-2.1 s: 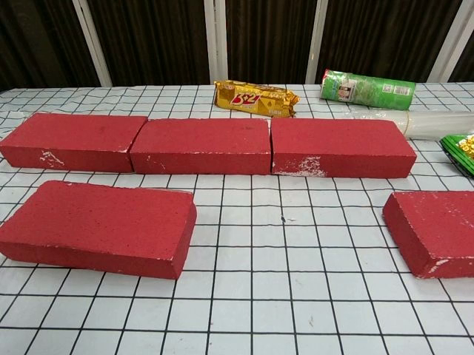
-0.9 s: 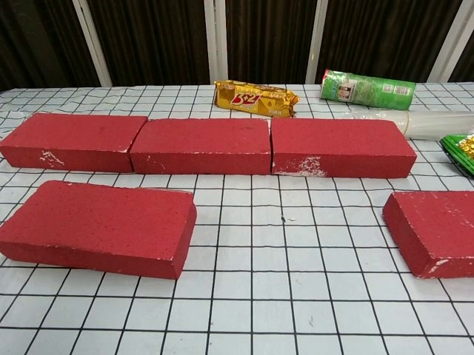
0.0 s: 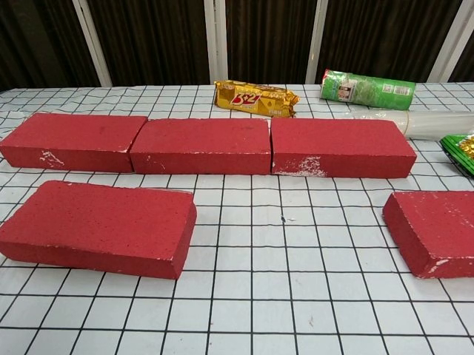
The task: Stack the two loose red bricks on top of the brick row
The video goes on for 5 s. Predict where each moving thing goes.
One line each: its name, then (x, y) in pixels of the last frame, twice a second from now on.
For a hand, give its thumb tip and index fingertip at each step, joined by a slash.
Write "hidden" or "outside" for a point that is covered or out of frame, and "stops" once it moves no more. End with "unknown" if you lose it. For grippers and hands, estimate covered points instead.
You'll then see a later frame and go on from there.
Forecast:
red brick: (453, 232) (453, 232) (453, 230) (454, 221) (446, 175) (390, 120) (326, 108) (276, 118) (271, 124) stops
right robot hand: outside (473, 255)/(462, 188) (473, 252)/(456, 181) (473, 245)/(460, 181) (473, 194)/(445, 136) (409, 132)/(379, 87) (332, 116)/(313, 78) (277, 126)/(265, 89) (270, 132)/(261, 94) stops

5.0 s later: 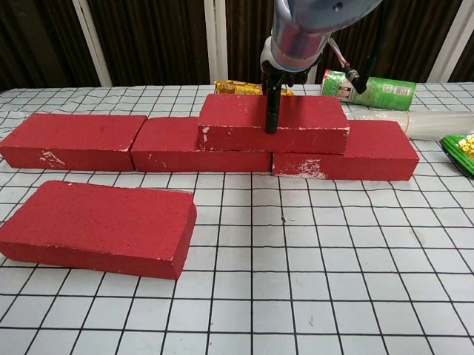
red brick: (102, 229) (102, 229) (102, 229) (102, 229) (102, 229) (102, 229) (102, 229) (107, 229) (111, 229) stops
left robot hand: outside outside outside outside (0, 196)/(3, 129) (0, 211)/(63, 141) (51, 241)/(114, 170) (65, 245)/(130, 172) (64, 244)/(128, 169) (63, 252)/(128, 180) (65, 253)/(128, 181)

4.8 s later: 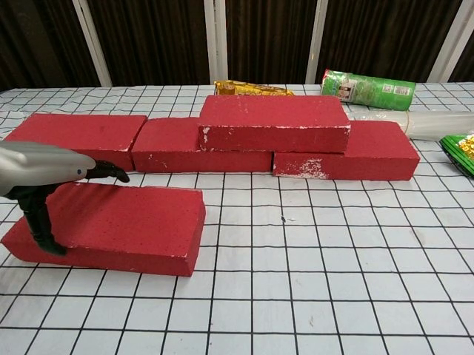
red brick: (111, 229) (113, 229) (113, 203) (92, 138) (86, 86) (93, 87) (104, 108) (114, 117) (122, 117) (126, 119) (131, 121)
left robot hand: (64, 253)/(127, 181) (65, 254)/(129, 182) (70, 227)/(124, 162) (54, 158)/(105, 102) (49, 101)/(92, 54) (59, 99)/(101, 52) (72, 119)/(113, 78) (83, 129)/(124, 89) (92, 128)/(131, 88) (98, 130)/(135, 90) (103, 132)/(139, 92)

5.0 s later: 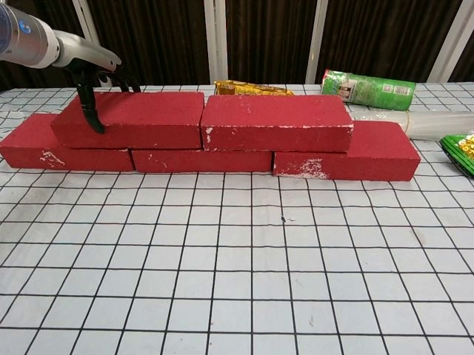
left robot hand: (103, 132)/(139, 92) (103, 131)/(141, 92) (106, 131)/(144, 93) (111, 133)/(148, 94) (113, 132)/(153, 90) (67, 114)/(109, 67) (18, 135)/(66, 92) (26, 146)/(71, 104) (34, 150)/(77, 108) (26, 147)/(60, 109) (0, 137)/(7, 93)

